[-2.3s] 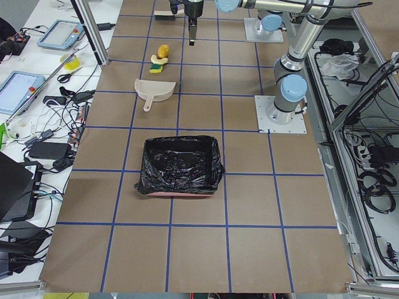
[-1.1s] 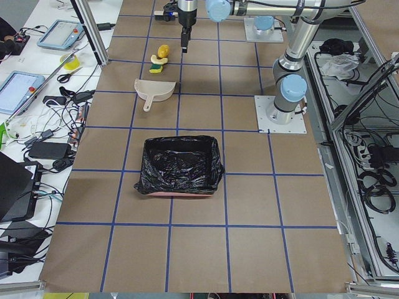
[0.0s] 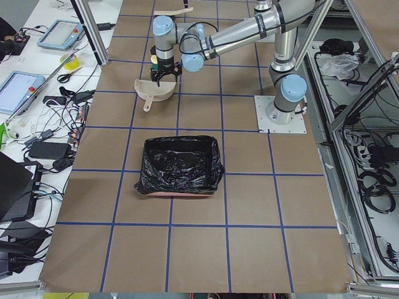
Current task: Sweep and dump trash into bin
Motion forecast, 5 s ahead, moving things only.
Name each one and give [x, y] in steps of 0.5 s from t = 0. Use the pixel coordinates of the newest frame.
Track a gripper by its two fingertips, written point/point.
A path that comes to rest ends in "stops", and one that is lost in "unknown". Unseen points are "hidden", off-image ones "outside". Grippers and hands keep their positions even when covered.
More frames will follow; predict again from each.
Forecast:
hand brush with black bristles: [171, 14] [171, 14] [171, 14] [171, 14] [171, 14] [171, 14] [171, 14] [170, 14] [166, 13] [164, 19] [163, 28]
robot's left gripper: [158, 86]/[175, 82] [148, 92]/[165, 92] [144, 97]/[161, 98] [145, 102]/[161, 103] [146, 103]/[158, 104] [149, 104]/[155, 104] stops
robot's right gripper: [186, 10]/[184, 3] [185, 14]/[184, 7] [186, 16]/[185, 9] [186, 16]/[186, 10] [186, 16]/[186, 11] [186, 16]/[186, 12] [186, 16]/[186, 12] [186, 15]/[186, 13] [182, 14]/[182, 12] [178, 21]/[178, 19] [177, 31]/[178, 29]

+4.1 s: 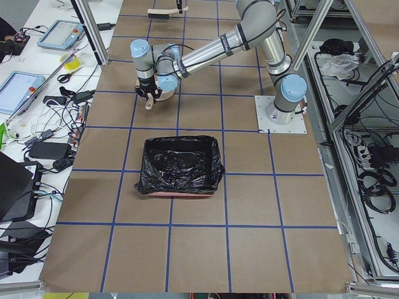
hand brush with black bristles: [165, 12] [164, 22] [163, 31] [162, 39] [159, 45] [157, 50] [158, 55] [158, 60] [158, 61] [158, 62] [163, 50]
robot's right gripper: [180, 15]/[180, 13] [177, 23]/[178, 21] [178, 34]/[178, 31] [178, 41]/[179, 39] [176, 46]/[176, 44] [174, 53]/[174, 50] [174, 58]/[175, 56] [177, 66]/[178, 64] [179, 76]/[181, 74] [175, 73]/[176, 72] [175, 56]/[176, 54]

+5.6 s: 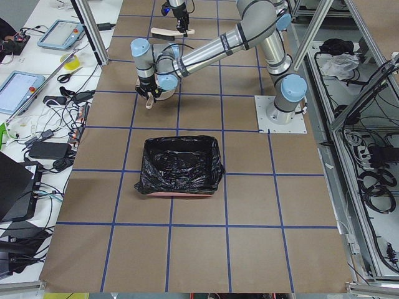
hand brush with black bristles: [170, 34] [173, 36] [176, 39] [176, 43] [175, 46] [173, 50] [170, 59] [169, 64] [168, 70] [168, 75] [168, 77]
robot's right gripper: [185, 39]/[187, 36] [198, 37]/[198, 35] [195, 41]/[196, 38] [192, 43]/[192, 41] [188, 47]/[189, 44] [188, 53]/[189, 50] [183, 63]/[184, 60] [181, 67]/[182, 64] [181, 73]/[182, 70] [183, 80]/[184, 77] [182, 84]/[183, 81]

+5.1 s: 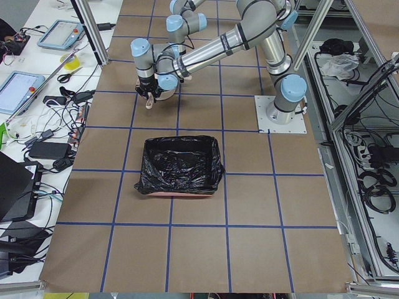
beige dustpan: [155, 91] [155, 88] [154, 86] [160, 93] [166, 100] [176, 121] [186, 145] [196, 168] [193, 169] [185, 157] [177, 142]
hand brush with black bristles: [168, 78] [166, 59] [164, 41] [167, 26] [170, 12] stops
pale curved food piece: hidden hidden hidden hidden [181, 93] [187, 113] [194, 135] [201, 157] [185, 163] [173, 162] [164, 162]
yellow and green sponge: hidden hidden hidden hidden [155, 100] [163, 122] [172, 146] [181, 170] [176, 167] [177, 171] [180, 179]
robot's left gripper: [149, 102]/[155, 102] [149, 101]/[155, 102] [149, 97]/[155, 98] [154, 94]/[160, 93] [166, 117]/[173, 116] [182, 156]/[190, 154] [192, 181]/[201, 179] [184, 187]/[193, 186] [171, 178]/[181, 177] [170, 173]/[180, 172] [154, 153]/[163, 154]
robot's right gripper: [182, 83]/[183, 81] [180, 72]/[182, 69] [180, 43]/[181, 40] [184, 16]/[184, 13] [187, 11]/[187, 9] [187, 12]/[187, 10] [185, 14]/[185, 11] stops

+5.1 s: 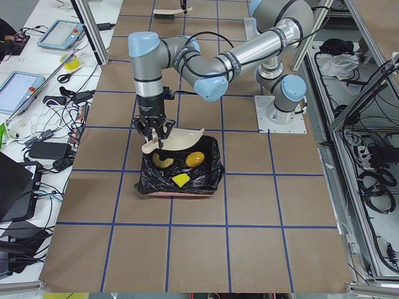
beige dustpan: [175, 140] [173, 114] [166, 100] [160, 95] [157, 93] stops
robot's left gripper: [152, 147]/[161, 148] [153, 125]/[160, 126] [154, 111]/[161, 111] [150, 107]/[157, 107] [151, 106]/[157, 106] [151, 107]/[157, 107] [150, 107]/[156, 107] [149, 106]/[158, 106] [149, 98]/[161, 96] [163, 79]/[177, 72] [184, 69]/[197, 58]
robot's right gripper: [185, 15]/[185, 13] [184, 15]/[184, 11] [183, 11]/[183, 4] outside outside outside outside outside outside stops

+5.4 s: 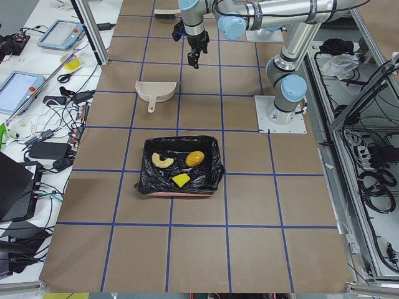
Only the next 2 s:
robot's left gripper: [196, 68]/[204, 55] [196, 63]/[198, 49] [192, 57]/[193, 44] [188, 56]/[188, 43] [186, 55]/[185, 43]

